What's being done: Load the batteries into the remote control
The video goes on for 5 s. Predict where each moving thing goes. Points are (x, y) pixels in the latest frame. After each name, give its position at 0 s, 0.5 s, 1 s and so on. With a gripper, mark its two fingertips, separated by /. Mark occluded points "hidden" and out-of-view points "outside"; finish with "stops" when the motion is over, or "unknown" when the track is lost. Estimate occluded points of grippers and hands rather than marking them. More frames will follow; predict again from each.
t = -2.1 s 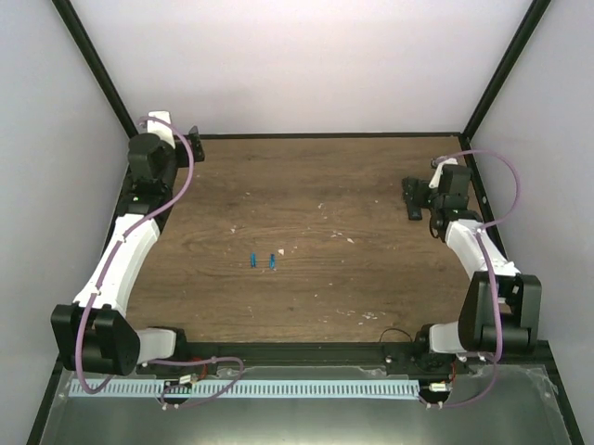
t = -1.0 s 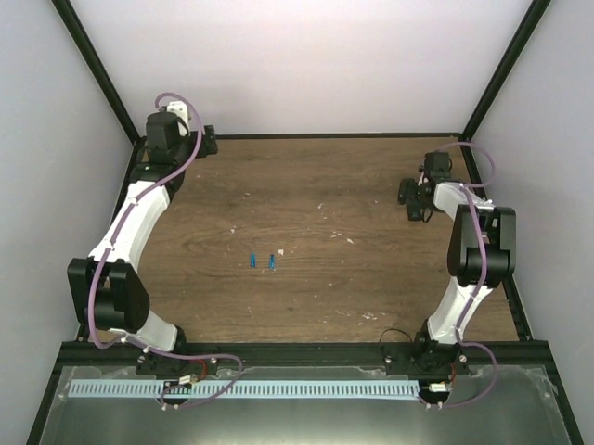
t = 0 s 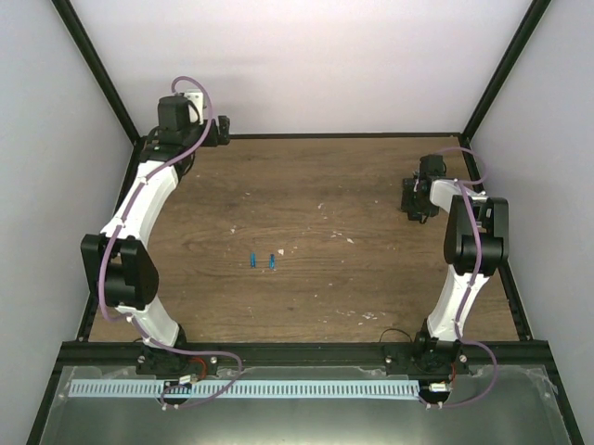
black remote control: (412, 199) (407, 199) (353, 186) (310, 170) (298, 165) (291, 166) (286, 168) (283, 170) (281, 170) (285, 170) (289, 172)
robot's left gripper: (195, 121)/(227, 121) (205, 122)/(236, 122) (240, 158)/(263, 153) (268, 160)/(288, 155) (275, 164)/(293, 159) (278, 160)/(288, 157) (285, 157)/(287, 156) (285, 159)/(287, 159) (281, 161)/(282, 161) (285, 161)/(285, 161) (289, 162)/(290, 163)
robot's right gripper: (404, 206)/(422, 209) (402, 207)/(413, 208) (346, 194)/(355, 193) (314, 178)/(323, 175) (299, 177)/(308, 174) (289, 178)/(298, 174) (289, 179)/(299, 173) (288, 177)/(307, 166) (300, 185)/(312, 171) (296, 194)/(300, 183) (291, 196)/(292, 193)

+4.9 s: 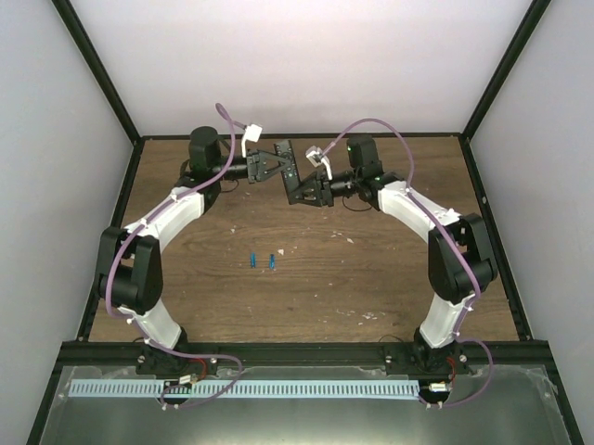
robot's left gripper: (289, 161)/(289, 162) (290, 163)/(291, 164) (289, 164)/(291, 167) (259, 147)/(268, 147) (251, 154)/(259, 140) (251, 166)/(257, 149) (262, 172)/(267, 155) (267, 168)/(269, 159) (268, 168)/(268, 165) stops
robot's right gripper: (291, 196)/(292, 192) (291, 196)/(291, 195) (291, 195)/(291, 194) (301, 189)/(303, 188) (299, 175)/(302, 172) (306, 175)/(308, 172) (299, 177)/(301, 174) (300, 176)/(301, 173) (301, 174)/(302, 171) (297, 178)/(307, 161) (291, 197)/(311, 165)

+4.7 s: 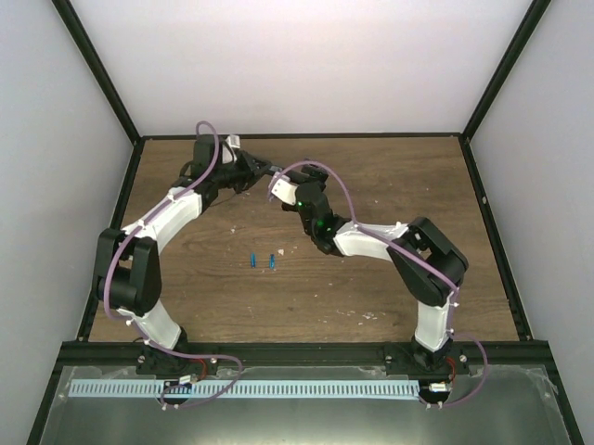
black remote control: (278, 172) (280, 184) (282, 194) (282, 196) (282, 197) (281, 197) (280, 197) (277, 194) (274, 191) (268, 184) (258, 175)
black battery cover: hidden hidden (297, 206) (297, 208) (297, 209) (296, 209) (295, 209) (293, 206) (291, 205) (290, 222) (285, 267)
robot's left gripper: (268, 166)/(270, 164) (268, 169)/(270, 168) (272, 181)/(273, 181) (272, 183)/(273, 183) (272, 185)/(273, 185) (271, 184)/(273, 184) (269, 184)/(271, 184) (266, 181)/(267, 181) (263, 180)/(264, 180) (250, 162)/(251, 162) (248, 161)/(249, 161)
robot's right gripper: (290, 187)/(306, 159) (298, 204)/(317, 171) (296, 218)/(305, 192) (297, 220)/(303, 199) (298, 217)/(302, 203) (299, 215)/(303, 203) (298, 215)/(303, 203) (297, 213)/(301, 202) (296, 213)/(300, 201) (311, 238)/(315, 226) (313, 238)/(318, 224)

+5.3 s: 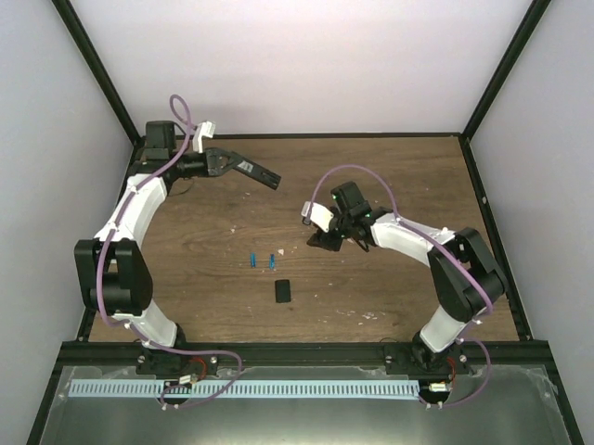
black remote control: (253, 171) (245, 169) (240, 170) (238, 176) stops
black battery cover: (283, 291) (283, 291) (283, 291) (283, 291) (283, 291) (281, 290) (280, 290) (280, 290) (278, 290) (281, 290) (302, 286)
robot's left gripper: (239, 159)/(240, 159) (231, 158)/(232, 158) (225, 160)/(226, 160) (222, 171)/(224, 171) stops
robot's right gripper: (309, 241)/(314, 226) (277, 259)/(286, 245) (274, 282)/(288, 271) (278, 294)/(296, 285) (271, 304)/(289, 295) (268, 300)/(287, 290) (267, 298)/(285, 288) (266, 300)/(285, 289) (266, 300)/(284, 289) (273, 296)/(282, 290) (301, 287)/(302, 286)

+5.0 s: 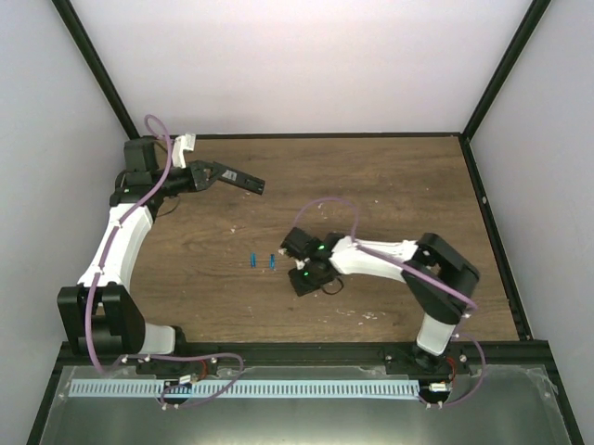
black remote control: (237, 178) (236, 177) (236, 179) (238, 202) (230, 218) (222, 226) (221, 228) (223, 230) (226, 230) (239, 229) (251, 226)
black battery cover: (302, 286) (309, 272) (315, 261) stops
robot's left gripper: (222, 169)/(224, 169) (222, 167)/(224, 167) (221, 167)/(223, 167) (224, 187)/(225, 187) (214, 211)/(216, 210) (208, 220)/(210, 220) (208, 222)/(210, 221) (210, 223)/(211, 222) (211, 223)/(212, 223) (218, 218)/(219, 217) (244, 212)/(245, 212)
robot's right gripper: (301, 287)/(302, 287) (312, 265)/(314, 265) (310, 258)/(321, 257) (320, 245)/(334, 241) (285, 243)/(294, 240) (273, 247)/(282, 244) (266, 259)/(276, 256) (269, 261)/(278, 257) (274, 259)/(277, 257) (293, 236)/(295, 236) (283, 217)/(284, 216)

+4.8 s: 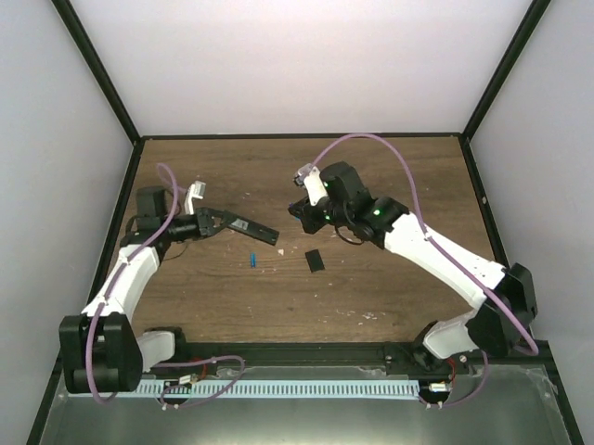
black remote control: (249, 227) (253, 225) (257, 223) (261, 221) stops
robot's left gripper: (235, 218)/(236, 217) (247, 206)/(247, 206) stops
robot's right gripper: (292, 208)/(293, 208) (278, 226)/(279, 225) (274, 226)/(275, 224) (273, 231)/(274, 230) (276, 225)/(277, 223) (278, 230)/(278, 228) (278, 233)/(280, 229) (277, 239)/(286, 220) (277, 223)/(294, 204) (279, 206)/(293, 200) (275, 220)/(286, 220)

